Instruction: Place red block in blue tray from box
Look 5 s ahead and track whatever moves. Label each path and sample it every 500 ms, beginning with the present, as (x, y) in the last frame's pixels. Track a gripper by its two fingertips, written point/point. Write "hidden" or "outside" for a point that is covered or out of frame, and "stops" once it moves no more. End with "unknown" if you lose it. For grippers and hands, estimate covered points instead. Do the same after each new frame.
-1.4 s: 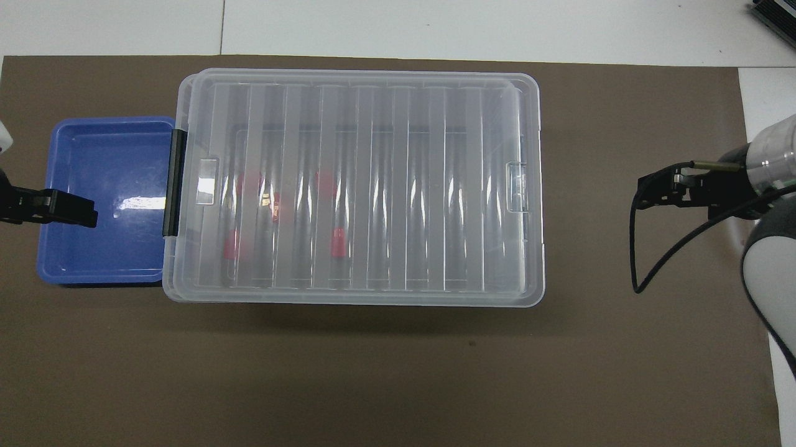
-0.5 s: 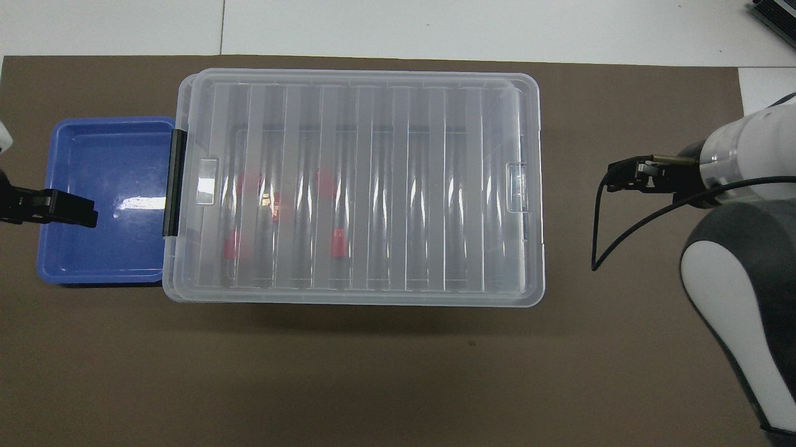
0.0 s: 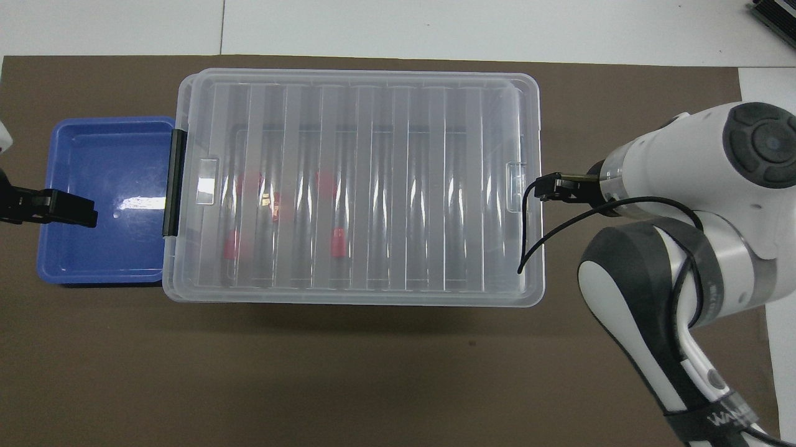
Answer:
clear ribbed plastic lid: (359, 186) (364, 186) (368, 186) (371, 186) (416, 187) (460, 187) (489, 189) stops
robot's left gripper: (88, 218)/(18, 216) (88, 218)/(18, 216) (88, 218)/(18, 216) (88, 218)/(18, 216) (88, 218)/(18, 216) (88, 218)/(18, 216) (95, 220)/(25, 219) (145, 199)/(77, 216) (247, 176)/(195, 193) (279, 192)/(234, 206) (298, 198)/(257, 210)
robot's right gripper: (599, 202)/(545, 194) (586, 218)/(534, 211) (583, 227)/(532, 220) (606, 227)/(554, 221) (652, 218)/(601, 221) (685, 216)/(635, 224) (704, 216)/(655, 226) (708, 216)/(658, 225) (704, 201)/(648, 203) (723, 196)/(660, 189) (746, 195)/(678, 189)

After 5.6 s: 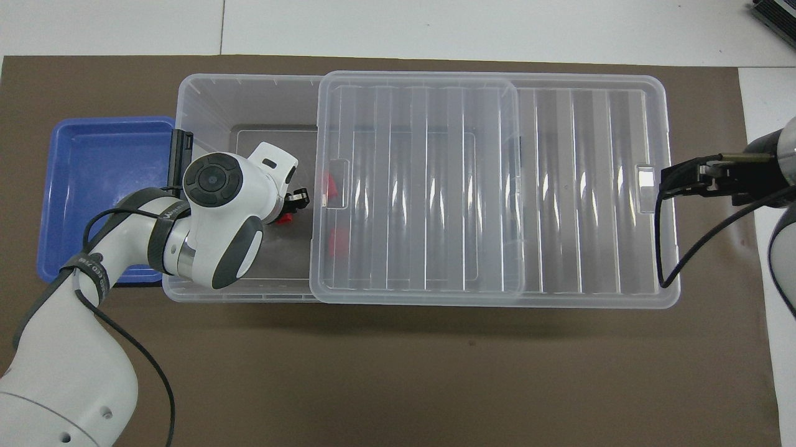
red block: (280, 209) (264, 203) (206, 195) (93, 188) (59, 192) (92, 213) (114, 232) stops
robot's left gripper: (293, 206)/(271, 212) (276, 200)/(260, 204) (217, 191)/(195, 195) (102, 190)/(78, 191) (76, 186)/(56, 185) (106, 217)/(89, 217) (123, 234)/(106, 233) (126, 237)/(110, 237) (137, 225)/(94, 223) (90, 188)/(29, 182) (62, 198)/outside
robot's right gripper: (734, 196)/(666, 191) (735, 206)/(666, 199) (739, 206)/(671, 199) (739, 206)/(671, 199) (739, 206)/(671, 199) (739, 206)/(671, 199) (740, 206)/(672, 199) (747, 206)/(678, 198) (746, 203)/(678, 195) (740, 200)/(677, 192) (698, 184)/(690, 183)

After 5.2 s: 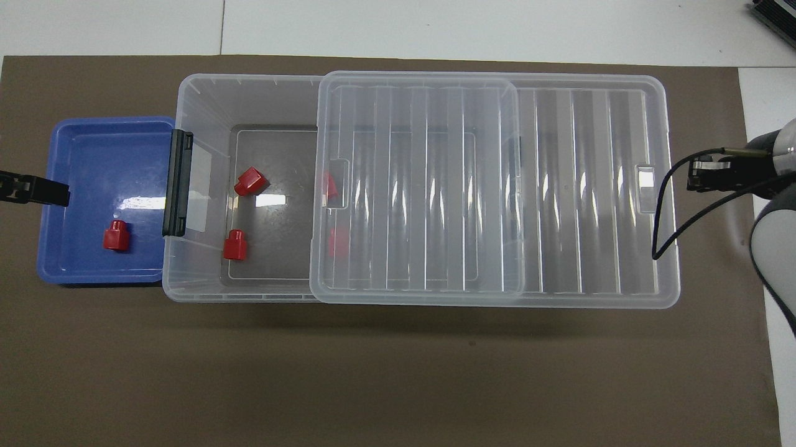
clear ribbed plastic lid: (493, 189) (493, 189) (492, 189) (472, 188) (415, 187) (378, 186) (366, 186) (358, 186) stops
robot's left gripper: (74, 200)/(6, 191) (85, 199)/(18, 189) (105, 193)/(38, 180) (152, 188)/(88, 168) (147, 188)/(83, 168) (147, 188)/(83, 168) (144, 187)/(79, 169) stops
robot's right gripper: (684, 184)/(683, 184) (677, 183)/(677, 183) (675, 185)/(674, 185) (653, 189)/(653, 189) (595, 200)/(595, 200) (554, 209)/(554, 209) (547, 211)/(546, 211) (540, 210)/(540, 210) (547, 206)/(546, 207) (632, 205)/(603, 205) (704, 200)/(638, 196)

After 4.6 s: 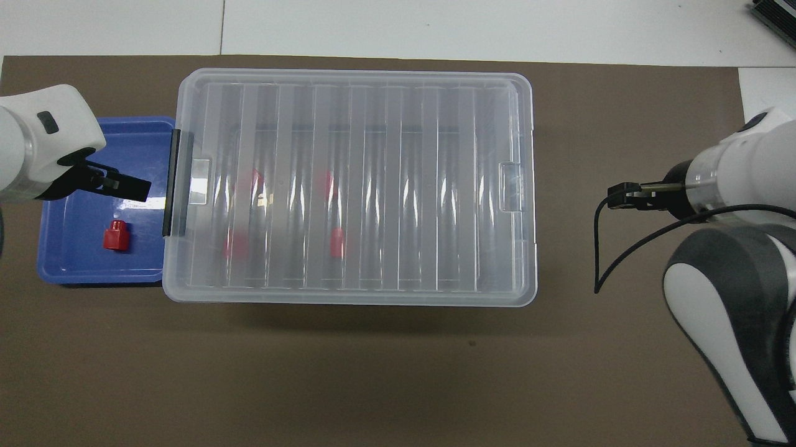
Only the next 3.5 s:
robot's right gripper: (650, 204)/(612, 203) (714, 201)/(646, 197) (718, 205)/(650, 201) (722, 205)/(654, 200) stops

